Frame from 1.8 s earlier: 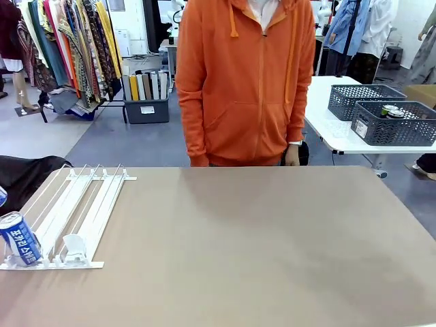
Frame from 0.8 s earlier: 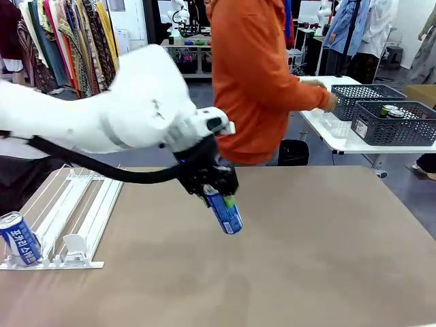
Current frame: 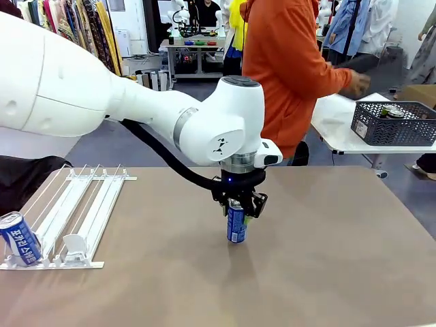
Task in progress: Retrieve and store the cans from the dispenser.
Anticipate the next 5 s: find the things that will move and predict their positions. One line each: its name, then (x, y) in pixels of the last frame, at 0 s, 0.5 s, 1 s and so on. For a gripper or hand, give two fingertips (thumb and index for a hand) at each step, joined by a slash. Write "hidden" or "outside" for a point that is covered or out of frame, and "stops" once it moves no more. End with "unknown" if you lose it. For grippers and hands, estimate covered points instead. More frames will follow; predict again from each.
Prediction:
blue drink can: (236, 221) (239, 222) (240, 223) (240, 223) (240, 223) (240, 223) (240, 223) (240, 223) (240, 223) (243, 221) (270, 203)
dark gray plastic basket: (372, 74) (404, 73) (367, 175) (352, 207) stops
hand on the left: (367, 78)/(369, 84) (379, 75)/(382, 85) (311, 142)/(312, 159) (288, 155)/(288, 170) outside (219, 170)/(215, 179) outside outside (248, 167)/(243, 177) (263, 206)/(241, 222) (283, 188)/(280, 203)
hand on the right: (332, 66)/(339, 67) (374, 69)/(384, 66) (361, 138)/(376, 137) (340, 159)/(355, 162) (298, 159)/(307, 163) (283, 166)/(288, 171) (292, 167)/(297, 172) (299, 167)/(303, 173) (289, 168)/(294, 175) (280, 167)/(285, 173) (282, 167)/(286, 173)
robot's left gripper: (246, 223)/(228, 214) (250, 225)/(230, 215) (254, 199)/(224, 186) (188, 141)/(158, 140) (49, 137)/(33, 164) (15, 163)/(9, 196) (15, 159)/(8, 192) (15, 159)/(8, 192) (17, 168)/outside (3, 209)/outside (8, 212)/outside

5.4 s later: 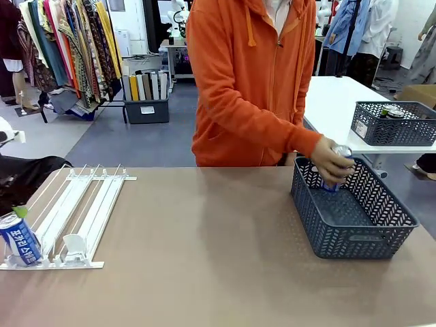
blue drink can: (336, 169) (339, 185) stops
blue drink can: (20, 239) (20, 239) (20, 239) (20, 239) (20, 239) (7, 202) (2, 172) (4, 168) (81, 188) (177, 212) (215, 221)
hand on the left: (347, 151)/(354, 163) (345, 170)/(355, 184) (301, 169)/(306, 181) (257, 168)/(258, 177) (213, 168)/(209, 174) outside (215, 171)/(211, 178) outside outside outside outside
hand on the right: (285, 166)/(290, 172) outside outside outside (290, 166)/(294, 172) (297, 166)/(302, 172) (295, 168)/(300, 174) (281, 169)/(285, 175) (274, 169)/(279, 176) (270, 169)/(275, 175) (270, 169)/(275, 175)
robot's left gripper: (22, 216)/outside (32, 227)/outside (33, 232)/outside (28, 234)/(3, 234) (29, 233)/(5, 234) (10, 196)/outside outside outside (111, 167)/(90, 165) (223, 210)/(204, 204) (222, 220)/(206, 213)

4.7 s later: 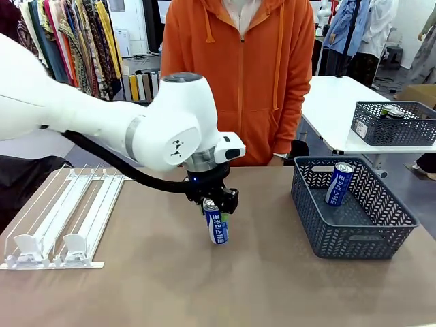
blue drink can: (216, 221) (215, 221) (216, 221) (217, 221) (217, 221) (247, 199) (310, 161) (317, 186) stops
hand on the left: outside outside outside (203, 161)/(200, 168) (221, 167)/(209, 178) (255, 172)/(240, 187) (313, 143)/(316, 157) (312, 168)/(314, 179) (244, 156)/(243, 162) (213, 165)/(209, 171) (241, 163)/(237, 172)
hand on the right: (268, 169)/(274, 175) (270, 169)/(276, 175) (269, 169)/(275, 175) (268, 169)/(273, 175) (269, 168)/(274, 174) (271, 165)/(276, 171) (273, 164)/(279, 170) outside (296, 166)/(302, 172) (296, 165)/(301, 172) (313, 160)/(320, 168)
robot's left gripper: (224, 219)/(207, 212) (223, 220)/(206, 213) (225, 221)/(206, 212) (231, 198)/(202, 185) (192, 131)/(159, 128) (44, 112)/(35, 139) outside/(1, 161) outside stops

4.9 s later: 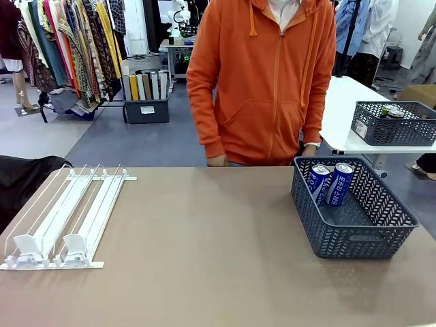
blue drink can: (339, 185) (339, 185) (332, 161) (325, 138) (349, 70) (349, 80) (349, 90) (348, 100) stops
blue drink can: (317, 186) (317, 186) (315, 164) (313, 142) hidden hidden hidden (353, 106) stops
dark gray plastic basket: (353, 207) (353, 207) (353, 179) (353, 151) (382, 71) (378, 82) (374, 93) (370, 104) stops
hand on the left: (227, 165)/(223, 172) (296, 154)/(292, 174) (302, 145)/(303, 159) (309, 136)/(315, 144) (356, 62)/(371, 72) (339, 88)/(347, 97) (322, 115)/(323, 122) (305, 141)/(299, 148) outside (196, 169)/(192, 176) (213, 170)/(209, 178)
hand on the right: (302, 161)/(307, 168) (357, 153)/(375, 165) (341, 136)/(355, 143) (325, 119)/(336, 121) (334, 59)/(343, 59) (332, 68)/(338, 70) (330, 77)/(333, 82) (328, 87)/(328, 94) (272, 162)/(276, 167) (278, 165)/(284, 171) (297, 166)/(302, 171)

